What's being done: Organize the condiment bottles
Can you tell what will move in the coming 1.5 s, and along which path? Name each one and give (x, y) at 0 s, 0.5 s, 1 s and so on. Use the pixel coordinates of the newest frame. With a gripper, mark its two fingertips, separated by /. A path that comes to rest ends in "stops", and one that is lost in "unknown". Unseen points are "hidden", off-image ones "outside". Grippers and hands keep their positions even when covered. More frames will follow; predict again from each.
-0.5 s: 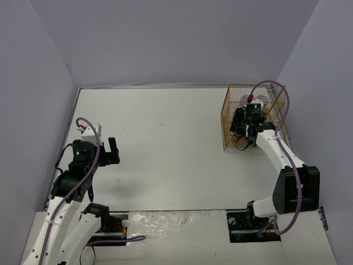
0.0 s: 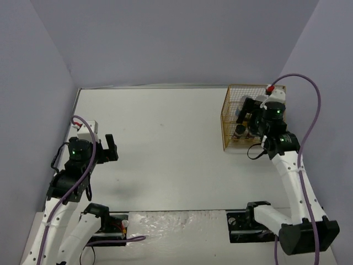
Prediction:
left gripper: (109, 135)/(73, 138) (103, 127)/(64, 131) (107, 135)/(70, 139) (107, 135)/(70, 140)
right gripper: (239, 123)/(255, 130) (256, 147)/(268, 155) (258, 157)/(269, 165) (256, 158)/(268, 165)

